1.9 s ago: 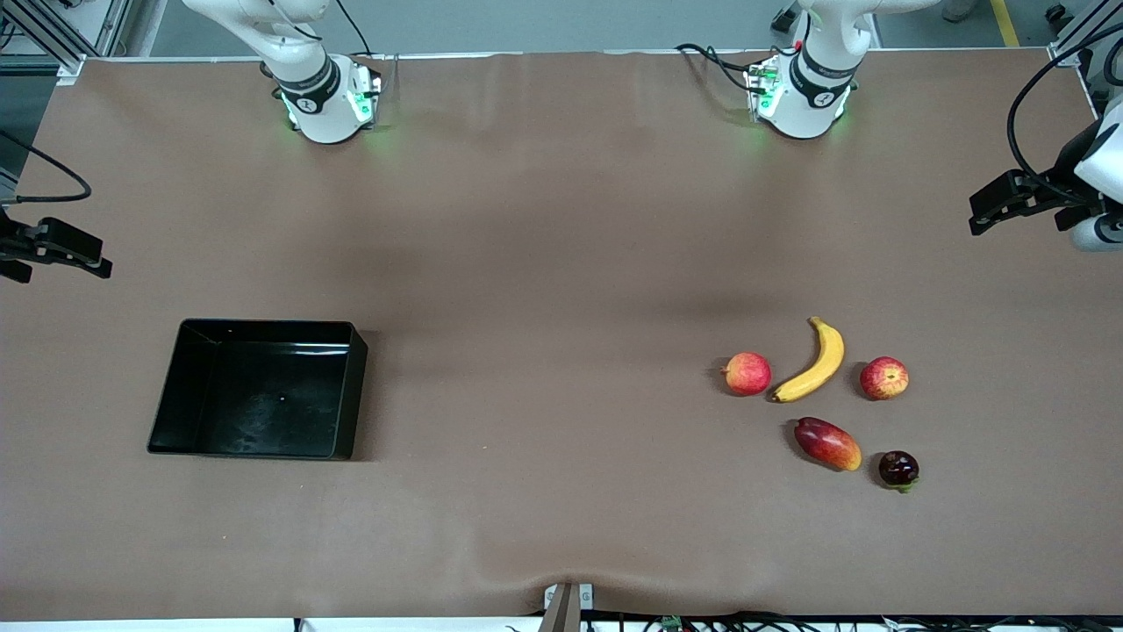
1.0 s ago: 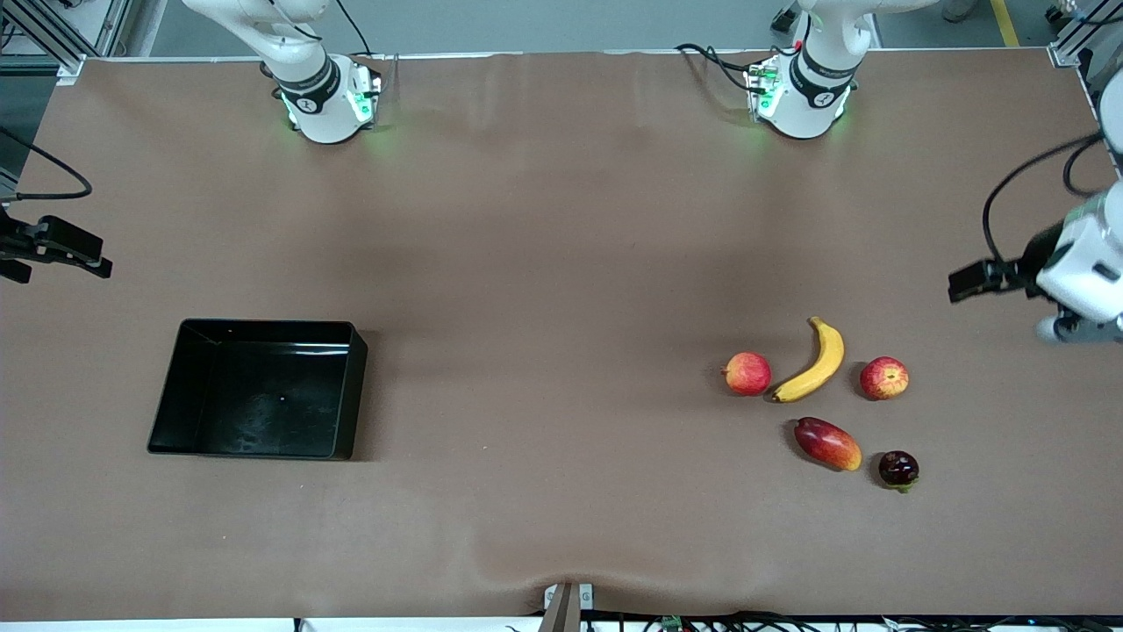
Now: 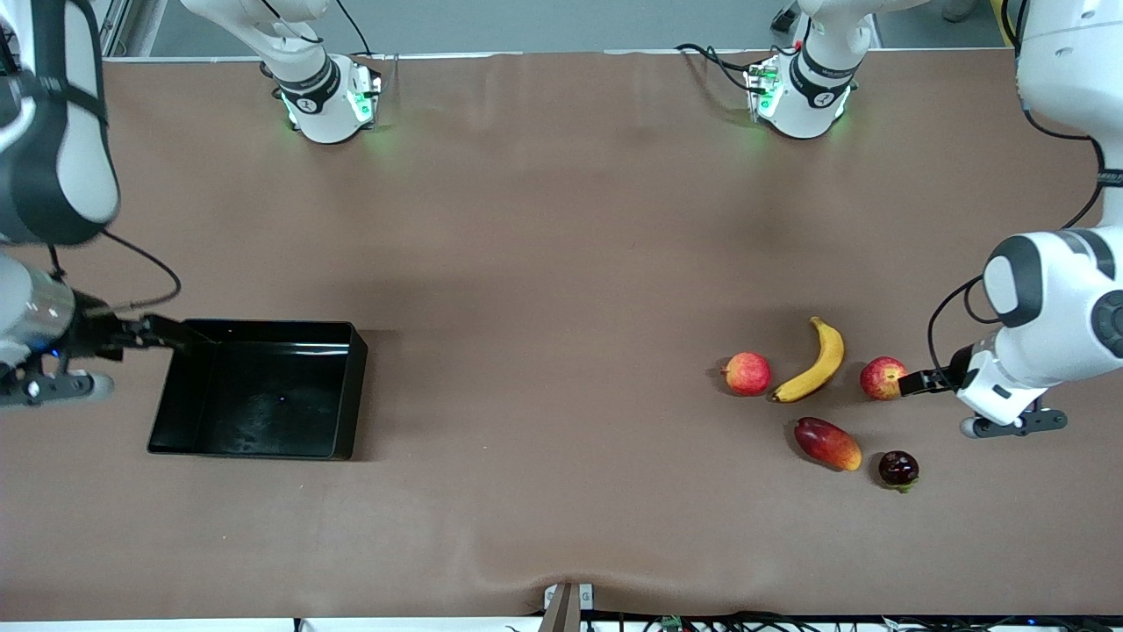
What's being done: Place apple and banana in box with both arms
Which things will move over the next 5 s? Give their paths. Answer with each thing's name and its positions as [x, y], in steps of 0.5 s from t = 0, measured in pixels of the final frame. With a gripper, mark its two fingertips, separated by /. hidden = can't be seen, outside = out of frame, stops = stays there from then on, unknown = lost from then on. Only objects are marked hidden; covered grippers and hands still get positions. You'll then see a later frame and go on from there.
black box: [260, 388] [260, 388] [261, 388] [267, 389] [321, 401] [430, 402] [522, 384] [567, 350] [585, 338] [602, 328] [602, 328]
red apple: [884, 377] [884, 377] [884, 378] [884, 379] [887, 380] [863, 356] [805, 335] [756, 323] [705, 323] [658, 323] hidden
robot's left gripper: [905, 391]/[957, 384] [880, 384]/[928, 378] [870, 383]/[916, 377] [867, 383]/[902, 379] [873, 386]/[911, 383] [848, 361]/[888, 355] [787, 346]/[825, 333] [739, 335]/[773, 316] [670, 336]/[702, 313] [641, 338]/[671, 315] [624, 332]/[654, 311]
robot's right gripper: [122, 353]/[186, 345] [126, 399]/[182, 395] [162, 387]/[204, 385] [191, 389]/[198, 389] [243, 410]/[244, 410] [351, 416]/[353, 416] [440, 393]/[442, 393] [494, 347]/[496, 347] [509, 313]/[534, 312] [435, 340]/[484, 345] [324, 383]/[373, 386]

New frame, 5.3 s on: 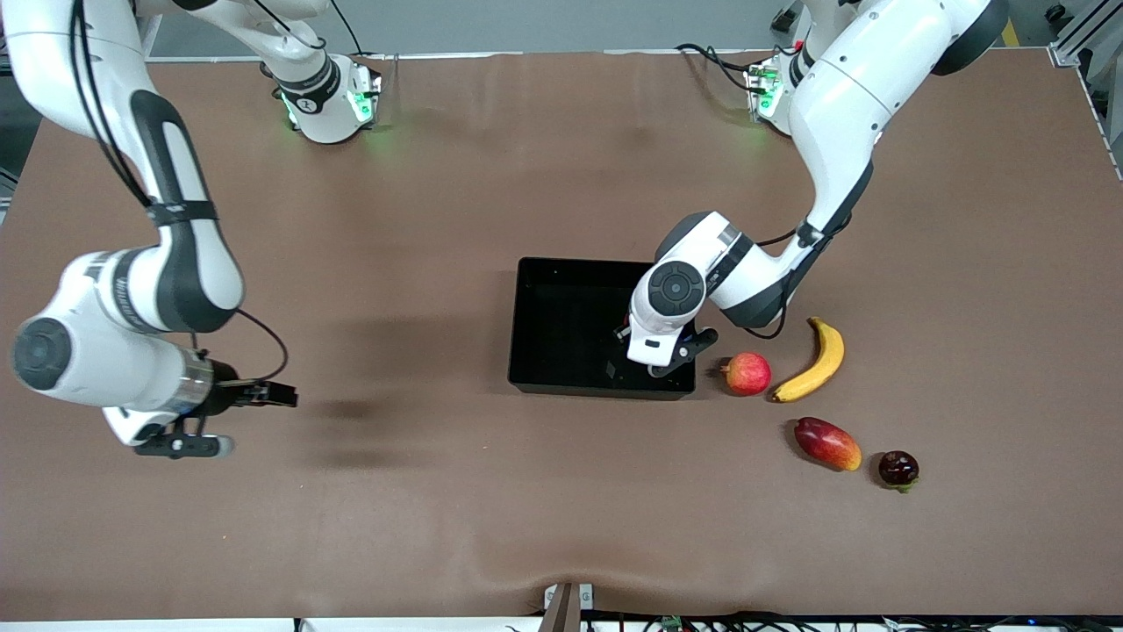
yellow banana: [818, 362] [818, 362] [818, 362] [818, 362] [818, 362] [818, 362] [817, 360] [816, 350] [815, 340] [770, 335] [687, 335]
robot's left gripper: [629, 332]/[658, 313] [626, 340]/[663, 315] [662, 351]/[705, 319] [799, 369]/[852, 351] [830, 364]/[882, 362] [815, 355]/[860, 362] [819, 347]/[840, 352] [819, 331]/[840, 336] [844, 321]/[868, 325] [741, 309]/[765, 306] [627, 303]/[648, 296]
robot's right gripper: [242, 400]/[292, 400] [167, 368]/[224, 367] [73, 239]/[144, 239] [51, 206]/[118, 213] [48, 199]/[115, 211] [27, 213]/[93, 227] [29, 219]/[97, 233] [33, 221]/[102, 234] [95, 226]/[171, 230] [74, 227]/[149, 233] [80, 225]/[156, 231]

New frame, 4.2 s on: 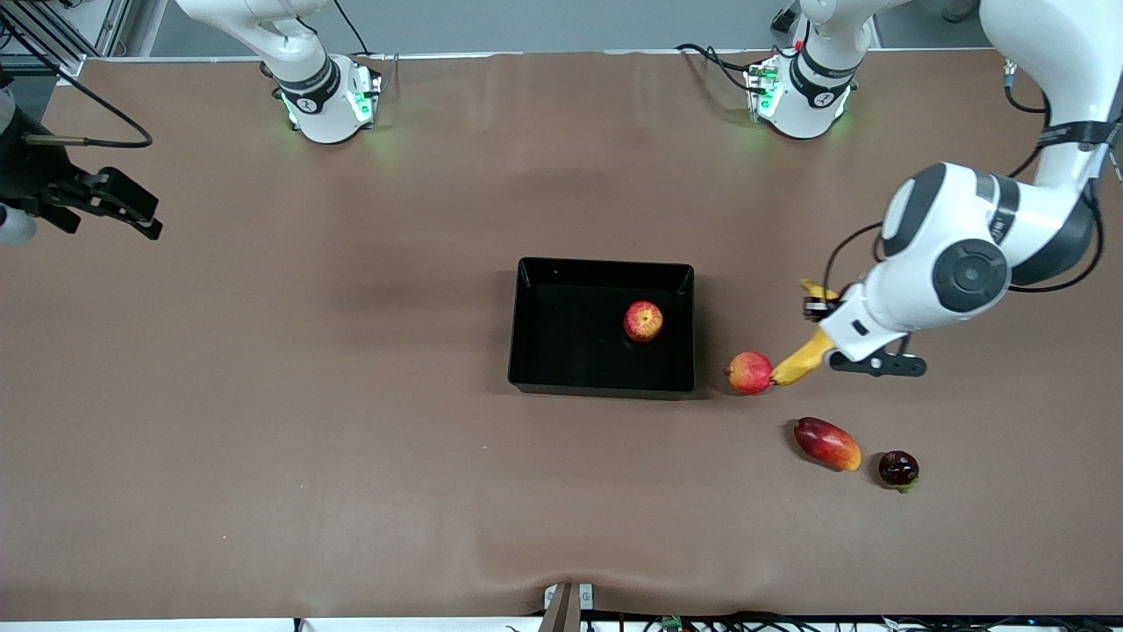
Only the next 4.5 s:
yellow banana: [814, 335] [731, 335] [647, 335] [593, 336] [587, 338] stops
robot's left gripper: [812, 316]/[837, 317] [671, 299]/[694, 294] [609, 310]/[629, 302] [588, 309]/[607, 300] [574, 314]/[593, 306] [563, 325]/[598, 311] [610, 348]/[659, 324] [786, 318]/[848, 293] [906, 267]/[979, 251] [952, 230]/[1028, 220]
robot's right gripper: [79, 227]/[155, 233] [75, 226]/[151, 233] [85, 223]/[160, 229] [89, 204]/[162, 215] [118, 193]/[188, 211] [128, 191]/[197, 210] [117, 186]/[187, 205] [101, 169]/[176, 180] stops

